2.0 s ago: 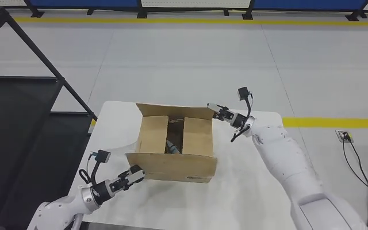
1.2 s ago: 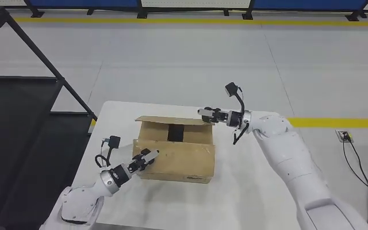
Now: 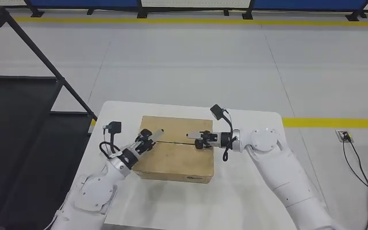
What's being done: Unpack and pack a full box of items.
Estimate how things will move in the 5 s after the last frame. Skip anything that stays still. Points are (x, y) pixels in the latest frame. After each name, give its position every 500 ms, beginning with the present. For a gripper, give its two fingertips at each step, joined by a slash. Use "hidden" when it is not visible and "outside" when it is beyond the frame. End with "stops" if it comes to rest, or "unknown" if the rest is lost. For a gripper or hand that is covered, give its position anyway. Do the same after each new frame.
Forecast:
clear packing tape strip: (122, 150) (121, 150) (120, 150) (118, 150) (112, 141) (105, 133) (110, 129) (121, 126) (130, 125) (140, 124) (149, 128)
robot's left gripper: (149, 133)/(162, 131) (117, 141)/(125, 134) (115, 159)/(115, 144) (123, 156)/(116, 136) (124, 142)/(112, 123) (114, 131)/(105, 117) (112, 125)/(110, 114) (127, 123)/(131, 116) (141, 124)/(151, 119) (152, 125)/(164, 120) (160, 128)/(174, 124)
robot's right gripper: (187, 134)/(197, 142) (189, 135)/(198, 143) (189, 135)/(198, 143) (189, 135)/(198, 143) (189, 135)/(198, 143) (189, 135)/(198, 143) (189, 135)/(198, 143) (189, 135)/(198, 143) (193, 134)/(200, 141) (197, 138)/(202, 144) (198, 139)/(203, 145)

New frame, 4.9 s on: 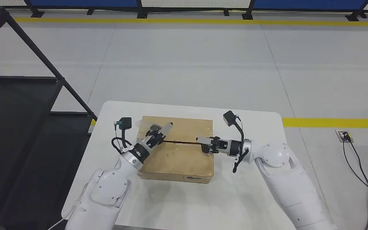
clear packing tape strip: (147, 126) (156, 132) (162, 134) (168, 136) (170, 139) stops
robot's left gripper: (158, 128)/(172, 124) (168, 129)/(183, 126) (177, 130)/(194, 129) (186, 133)/(203, 132) (160, 119)/(168, 115) (136, 134)/(140, 129) (134, 137)/(137, 132) (133, 137)/(136, 132) (137, 138)/(141, 132) (134, 138)/(137, 133) (134, 138)/(136, 134)
robot's right gripper: (197, 138)/(203, 144) (202, 139)/(207, 145) (210, 140)/(213, 146) (216, 142)/(217, 147) (214, 138)/(215, 138) (198, 131)/(213, 126) (193, 130)/(203, 126) (194, 122)/(210, 119) (193, 135)/(206, 119) (192, 136)/(199, 118) (192, 131)/(195, 123)

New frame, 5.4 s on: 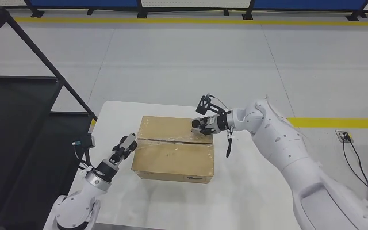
clear packing tape strip: (169, 140) (168, 140) (167, 140) (164, 140) (163, 142) stops
robot's left gripper: (131, 139)/(133, 135) (132, 140)/(134, 136) (130, 140)/(131, 135) (130, 138)/(128, 131) (133, 132)/(127, 123) (143, 132)/(139, 121) (146, 135)/(142, 124) (138, 133)/(129, 123) (133, 138)/(122, 129) (142, 130)/(134, 120) (144, 131)/(138, 120)
robot's right gripper: (190, 132)/(193, 125) (191, 129)/(191, 129) (186, 130)/(186, 130) (180, 132)/(180, 131) (178, 135)/(178, 135) (174, 135)/(174, 134) (171, 138)/(171, 138) (172, 137)/(172, 136) (170, 135)/(170, 135) (173, 135)/(174, 135) (175, 138)/(175, 137)

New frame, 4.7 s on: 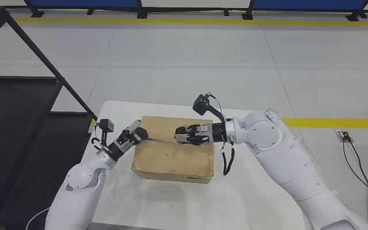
clear packing tape strip: (163, 143) (164, 143) (165, 143) (166, 144) (168, 144) (169, 143) (171, 143) stops
robot's left gripper: (145, 131)/(138, 121) (144, 133)/(138, 121) (141, 133)/(133, 123) (145, 134)/(139, 124) (147, 135)/(141, 124) (147, 135)/(141, 125) (148, 136)/(141, 126) (148, 136)/(141, 126) (149, 136)/(142, 126) (147, 136)/(140, 126) (136, 134)/(125, 125)
robot's right gripper: (174, 137)/(174, 137) (175, 136)/(175, 135) (179, 135)/(180, 134) (185, 136)/(185, 135) (190, 137)/(190, 137) (193, 136)/(193, 135) (191, 139)/(201, 134) (190, 137)/(195, 132) (191, 142)/(191, 141) (193, 139)/(194, 139) (189, 140)/(189, 140)

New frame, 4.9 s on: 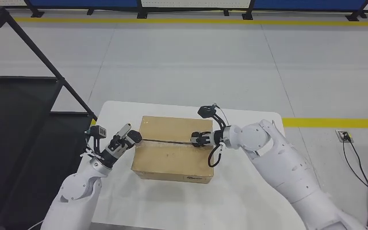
robot's left gripper: (138, 134)/(128, 125) (132, 136)/(120, 127) (126, 138)/(112, 130) (122, 141)/(106, 133) (119, 142)/(102, 134) (123, 142)/(107, 134) (124, 142)/(109, 134) (128, 140)/(113, 132) (129, 140)/(115, 131) stops
robot's right gripper: (190, 139)/(190, 139) (184, 140)/(184, 140) (175, 141)/(175, 141) (163, 141)/(163, 141) (150, 139)/(151, 139) (146, 139)/(146, 139) (160, 141)/(160, 140) (173, 139)/(173, 139) (187, 141)/(187, 141) (195, 141)/(195, 141) (201, 140)/(202, 140)

